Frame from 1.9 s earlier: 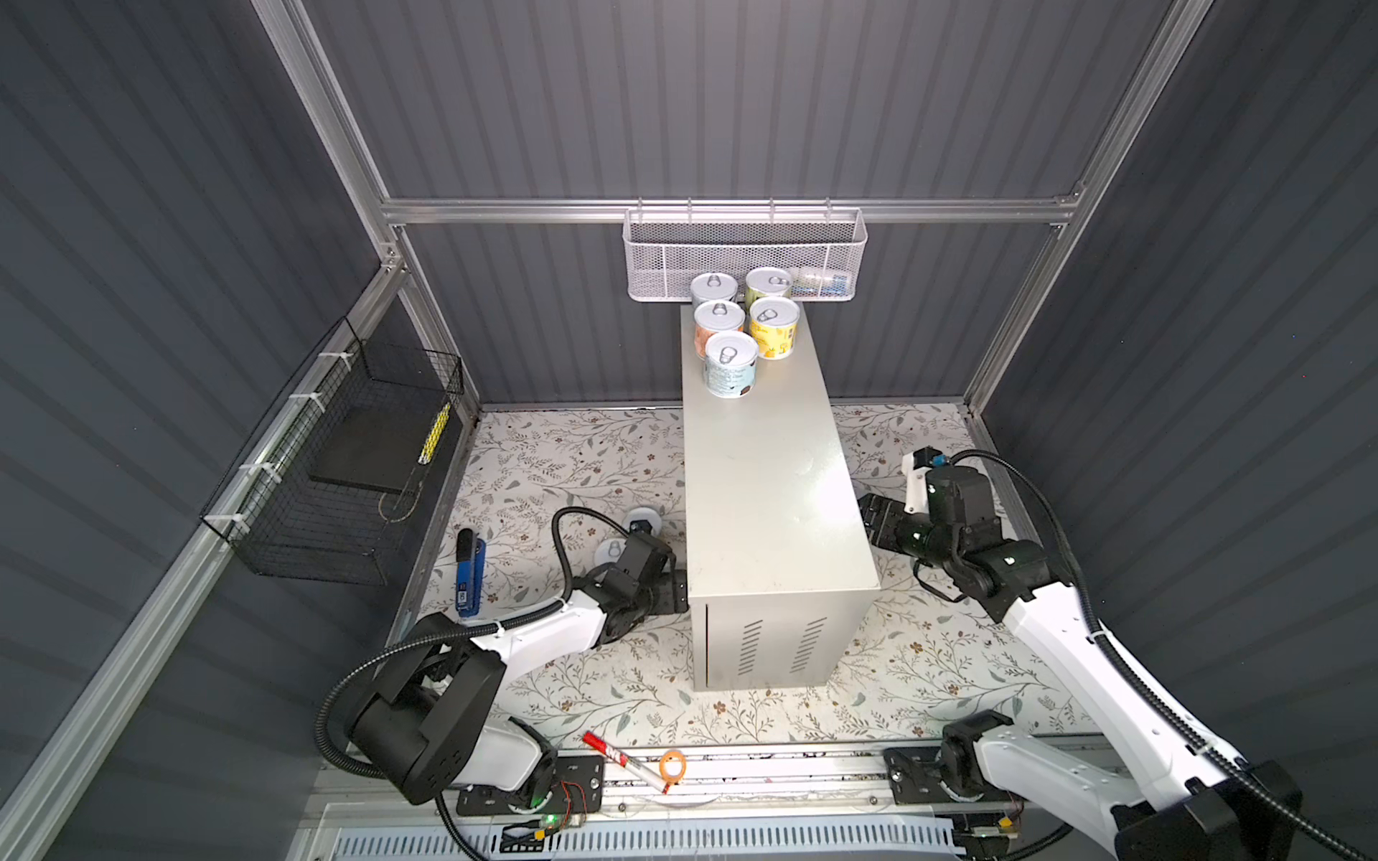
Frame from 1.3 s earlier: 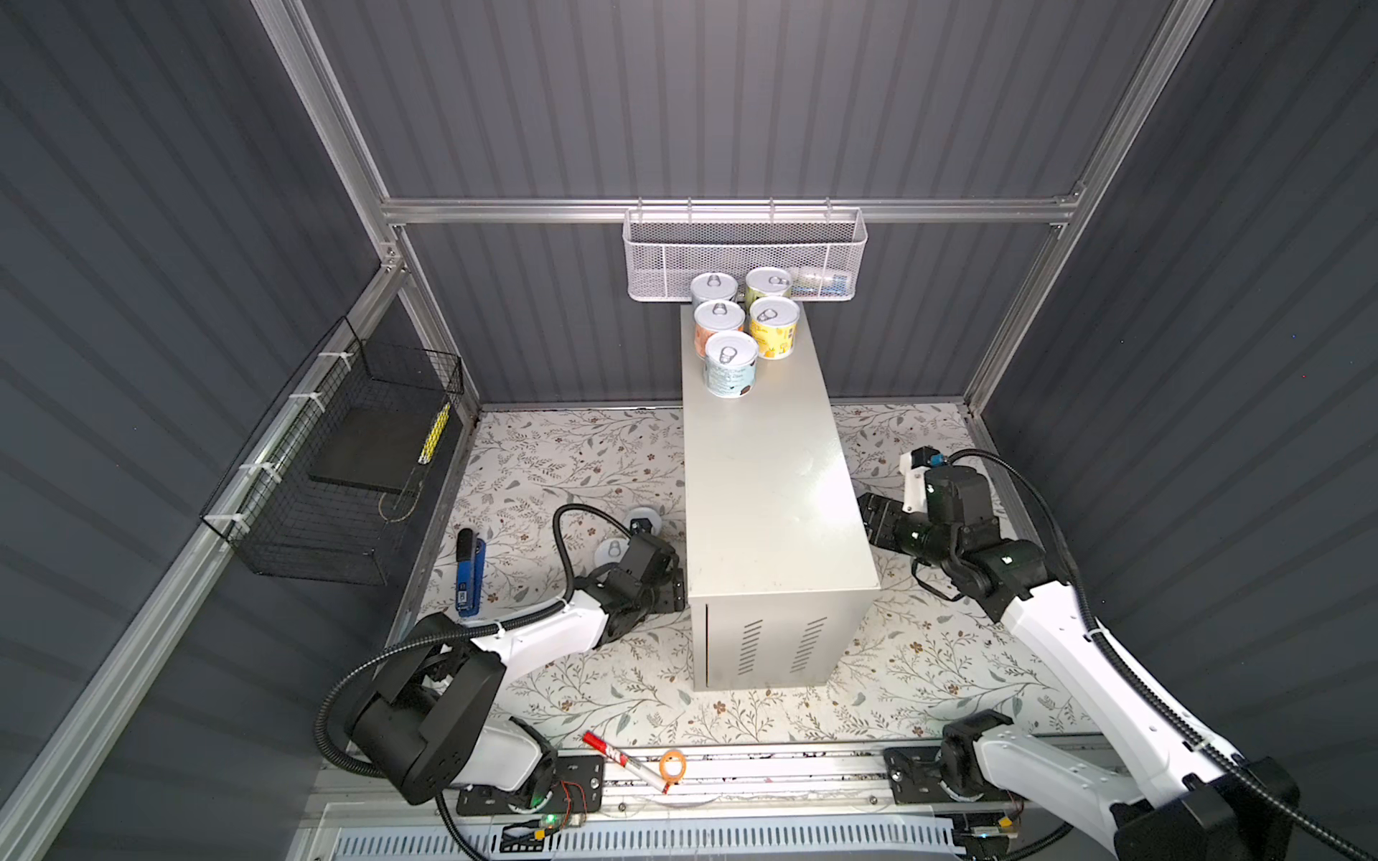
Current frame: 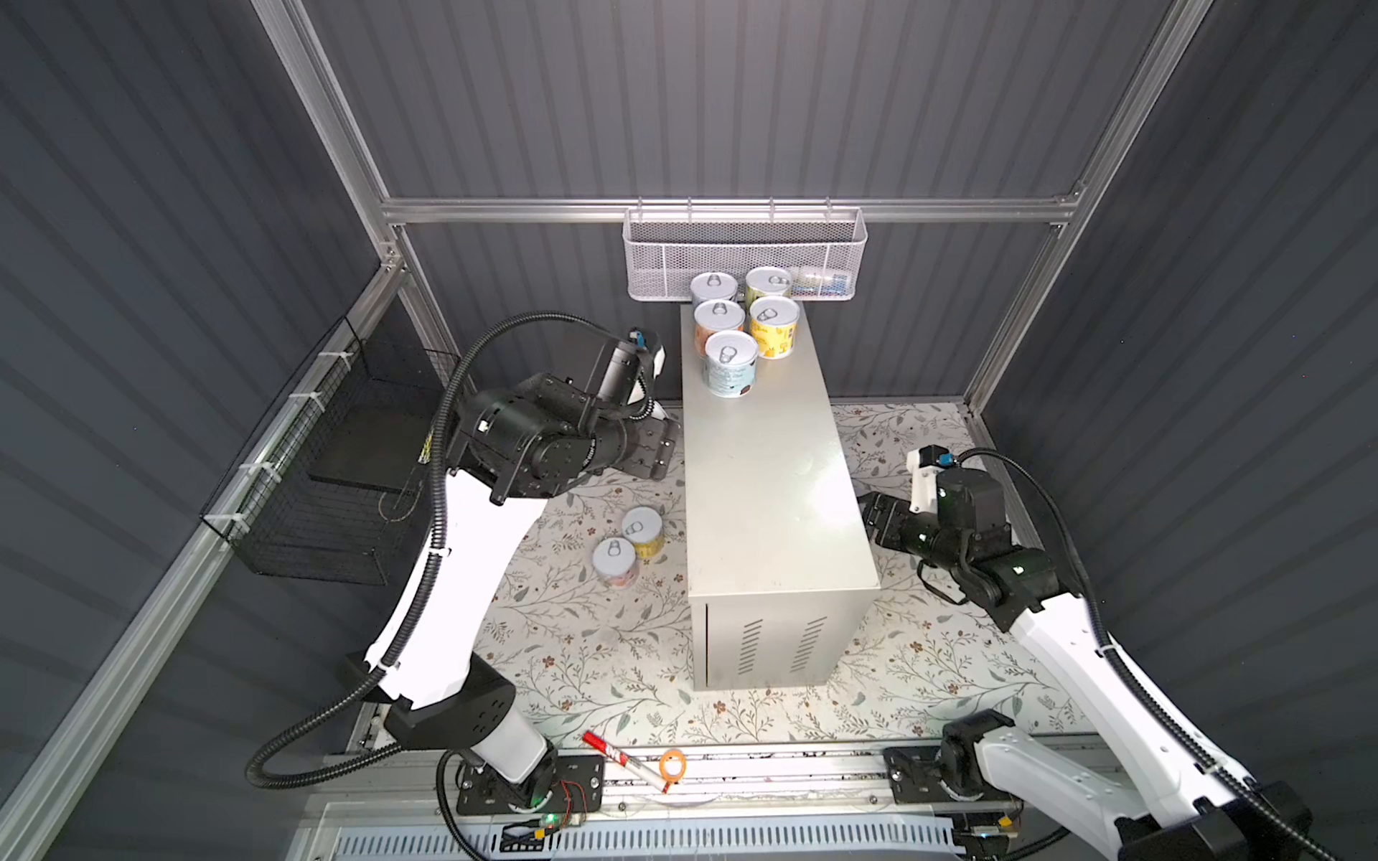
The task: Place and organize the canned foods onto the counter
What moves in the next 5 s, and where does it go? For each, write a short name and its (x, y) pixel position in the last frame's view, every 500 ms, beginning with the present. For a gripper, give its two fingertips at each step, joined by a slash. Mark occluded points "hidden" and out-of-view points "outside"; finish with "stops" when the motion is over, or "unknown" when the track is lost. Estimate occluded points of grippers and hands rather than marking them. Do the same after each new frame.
white can with teal patterned label: hidden (683, 443) (741, 448) (743, 450) (743, 450) (743, 450) (742, 450) (740, 448) (749, 438) (766, 421) (782, 404)
robot's left gripper: (619, 424)/(671, 443) (658, 425)/(707, 447) (719, 435)/(765, 464) (724, 414)/(784, 453) (695, 379)/(762, 414) (586, 387)/(663, 407) (590, 400)/(655, 411) (622, 400)/(681, 410) (638, 398)/(693, 407) stops
robot's right gripper: (850, 504)/(891, 515) (852, 505)/(893, 516) (853, 505)/(894, 515) (853, 499)/(895, 508) (877, 467)/(921, 472) (834, 479)/(868, 459) (752, 476)/(790, 448) (730, 473)/(767, 447) (719, 465)/(760, 440) (729, 450)/(768, 430) (760, 421)/(800, 407)

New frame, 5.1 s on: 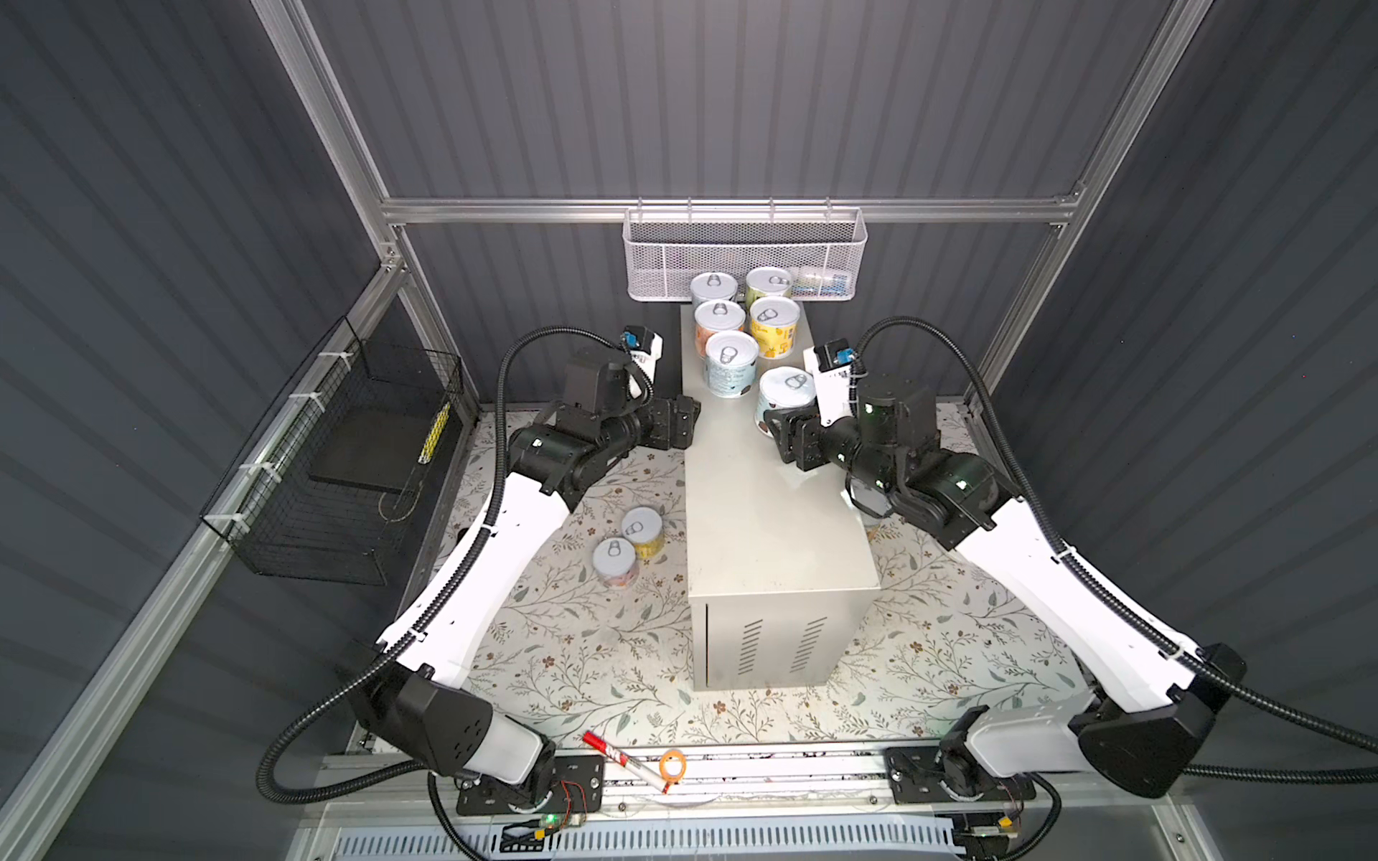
white can with teal patterned label: (786, 400) (791, 375) (786, 362) stops
robot's left gripper: (643, 398)/(697, 406) (640, 396)/(693, 403) (636, 395)/(690, 402) (634, 396)/(688, 403) (633, 395)/(687, 401) (640, 392)/(694, 399) (650, 387)/(702, 393) (637, 398)/(693, 405) (595, 456)/(655, 463) (586, 523)/(643, 523) (588, 537)/(643, 536)
robot's right gripper: (767, 415)/(807, 402) (771, 386)/(811, 377) (764, 371)/(803, 363) (759, 373)/(798, 364) (755, 371)/(795, 362) (756, 377)/(803, 367) (776, 394)/(826, 383) (837, 419)/(891, 409) (877, 477)/(930, 479) (867, 506)/(917, 510) (856, 524)/(901, 533)

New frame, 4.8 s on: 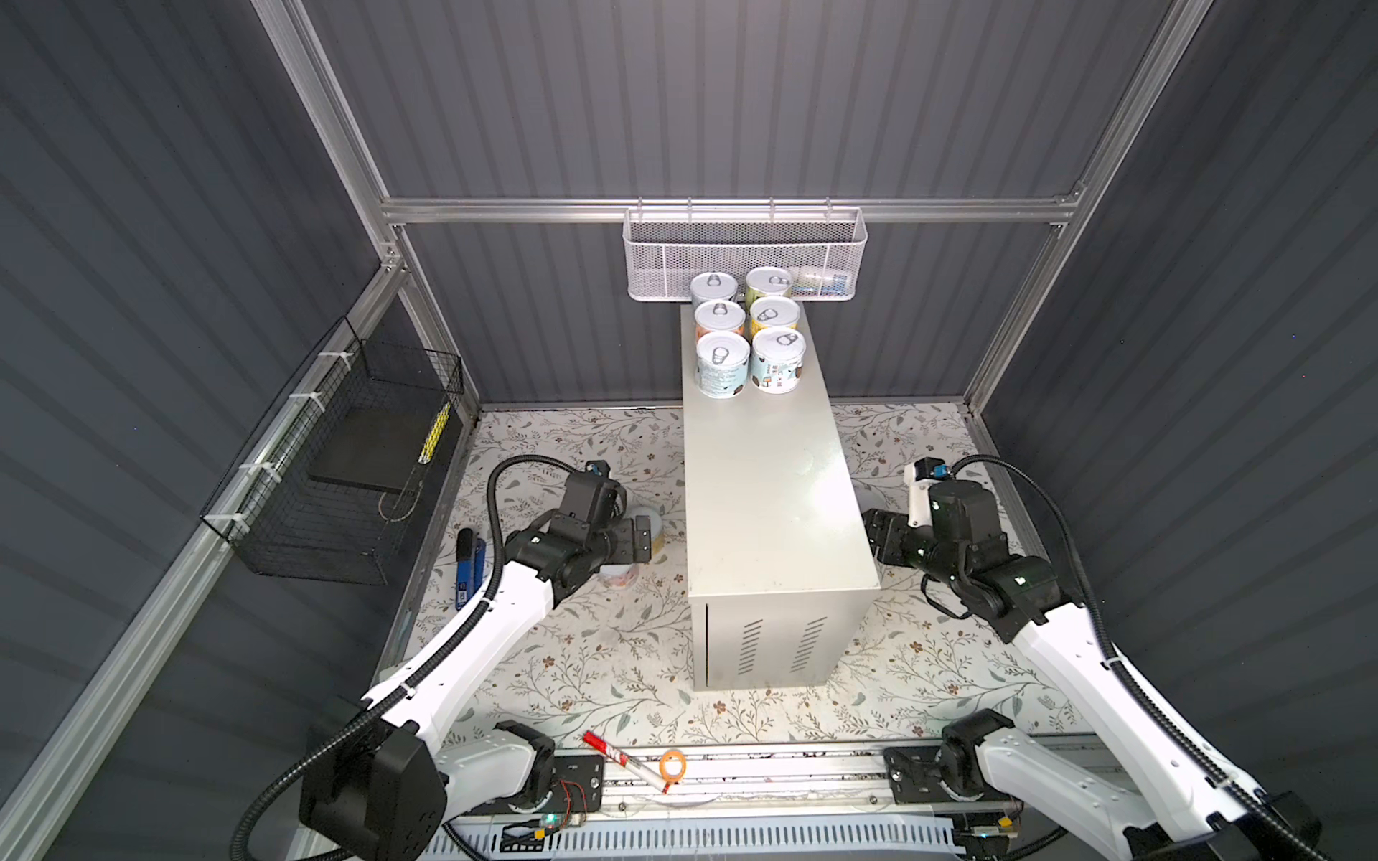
pink can: (614, 562) hidden hidden hidden hidden hidden hidden (588, 467) (636, 441) (689, 432) (728, 426)
robot's left gripper: (589, 533)/(645, 532) (586, 548)/(641, 546) (587, 565)/(641, 562) (594, 570)/(645, 566) (598, 564)/(645, 557) (599, 565)/(637, 558) (588, 565)/(630, 559) (566, 469)/(615, 473) (617, 428)/(663, 440) (661, 411)/(708, 431) (707, 410)/(751, 434)

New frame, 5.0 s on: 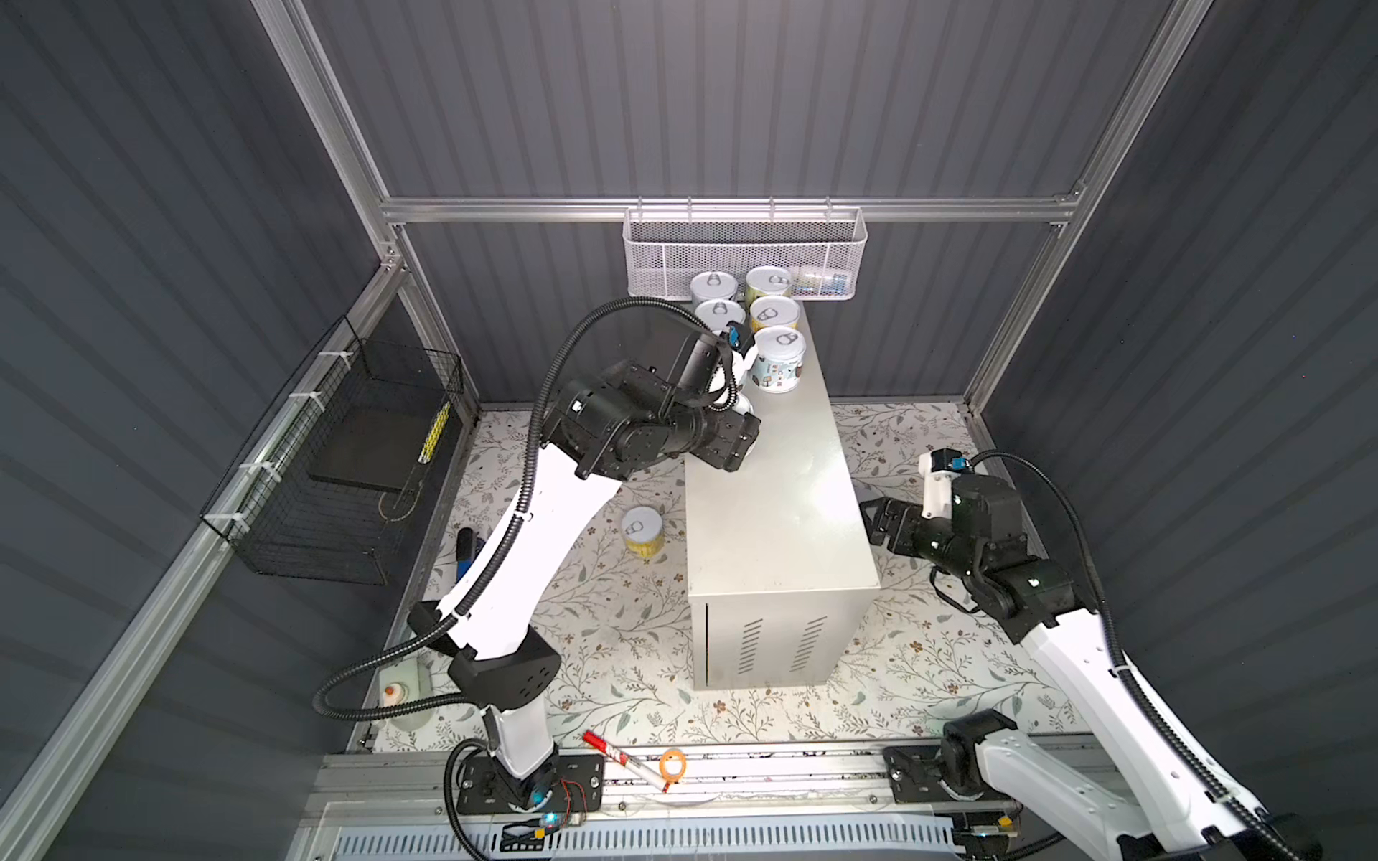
robot's left gripper: (707, 410)/(751, 434) (702, 410)/(746, 434) (709, 403)/(753, 427) (708, 398)/(756, 425) (707, 382)/(763, 413) (677, 384)/(728, 411) (689, 433)/(726, 451) (695, 424)/(730, 441) (688, 418)/(721, 431) (685, 416)/(719, 430) (626, 435)/(686, 453)

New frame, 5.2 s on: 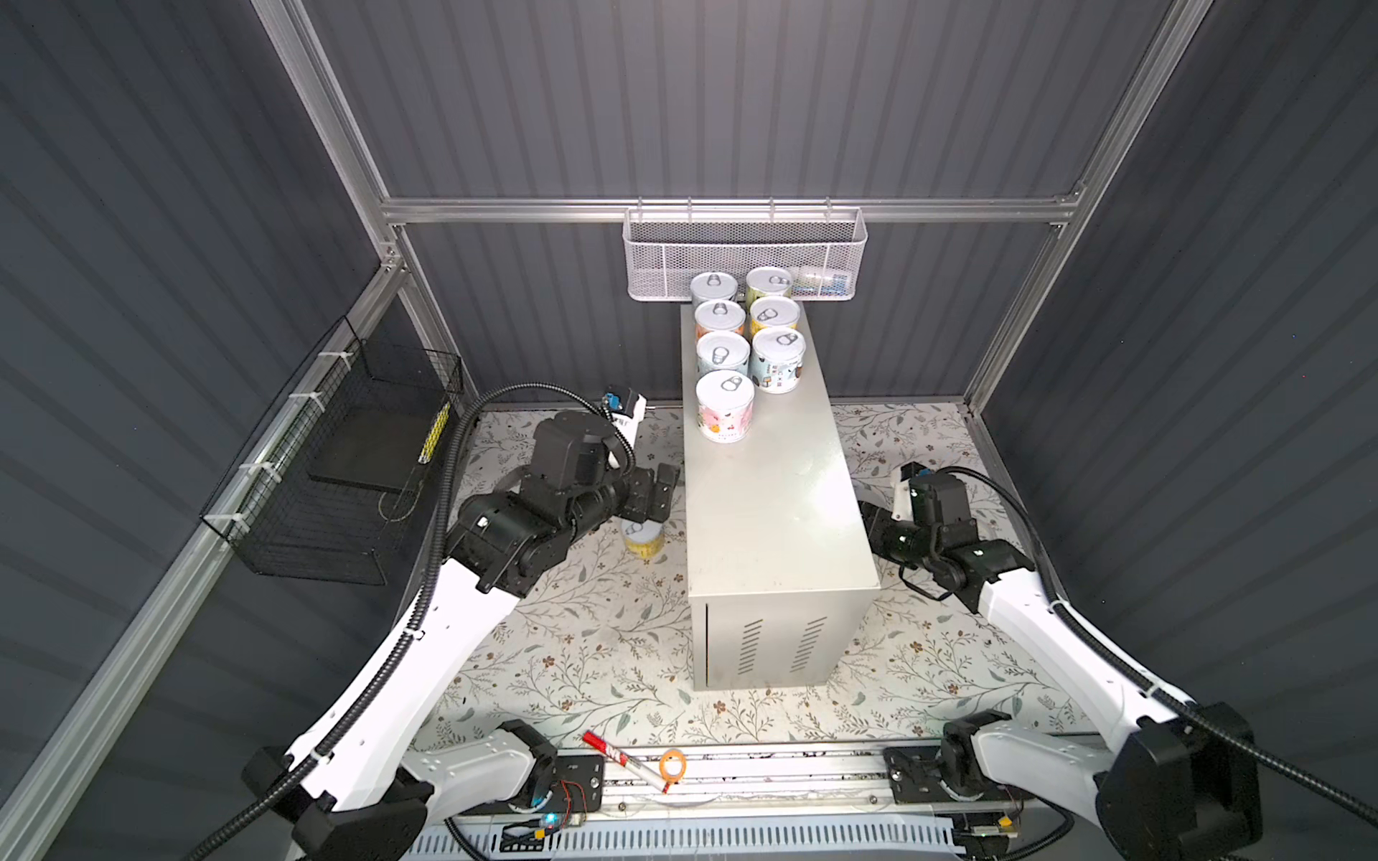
robot's left gripper: (615, 455)/(675, 471) (594, 481)/(646, 486) (601, 480)/(650, 485) (603, 484)/(650, 489) (606, 486)/(653, 490) (612, 491)/(657, 495) (613, 493)/(658, 497) (620, 510)/(662, 508) stops
robot's right gripper: (838, 519)/(877, 535) (824, 524)/(863, 546) (814, 516)/(852, 540) (814, 514)/(850, 536) (823, 542)/(861, 564) (848, 569)/(892, 591) (841, 549)/(886, 569) (830, 557)/(876, 574) (841, 560)/(887, 576) (837, 576)/(884, 591) (829, 581)/(874, 595)

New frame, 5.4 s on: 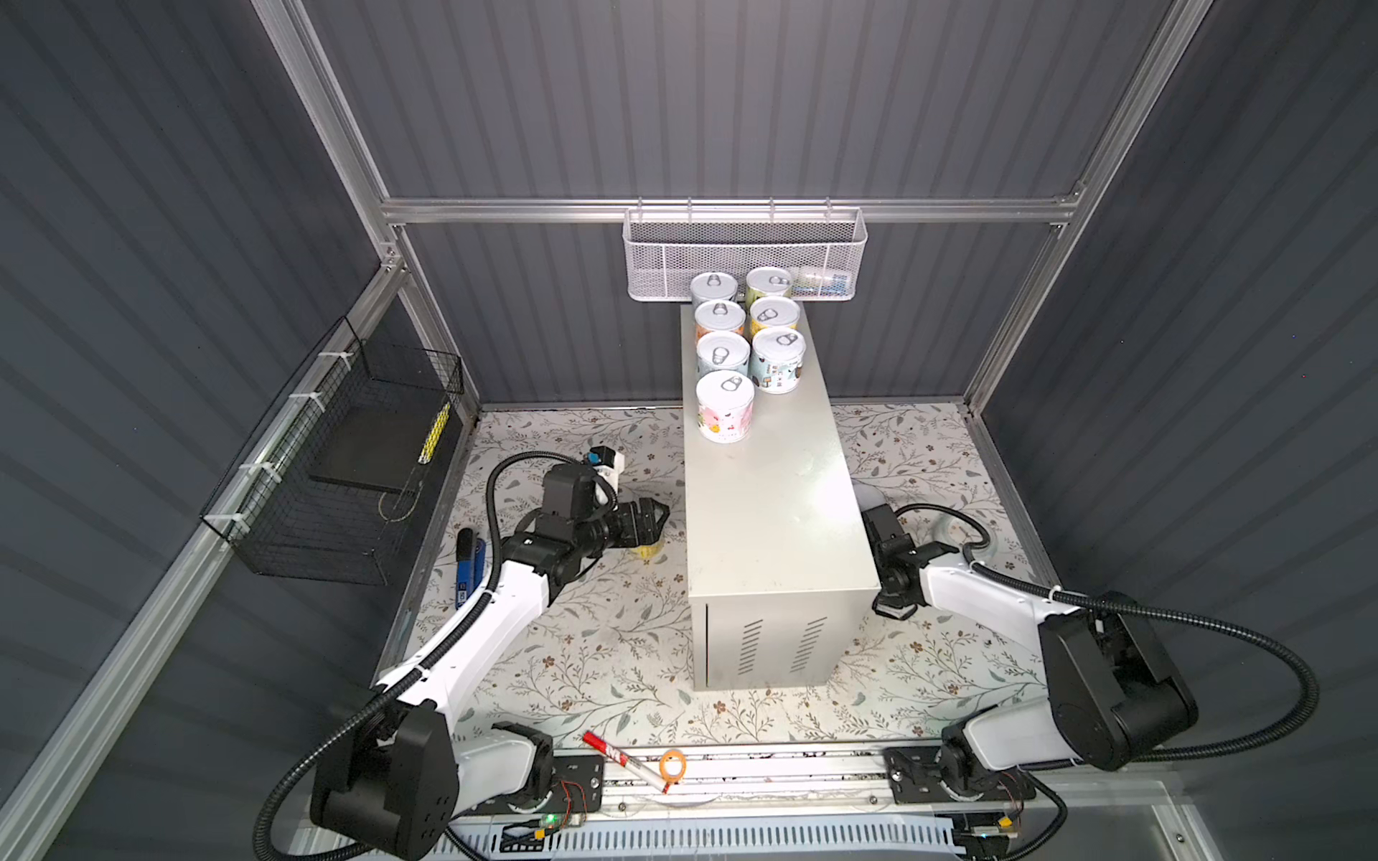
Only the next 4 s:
pink can: hidden hidden (926, 493) (887, 435) (828, 427) (807, 433) stops
robot's right gripper: (832, 578)/(874, 588) (852, 563)/(895, 568) (898, 496)/(950, 494) (861, 442)/(911, 428) (793, 444)/(838, 424) (781, 445)/(825, 424) (770, 432)/(820, 409) (819, 418)/(864, 399) (812, 474)/(841, 464)

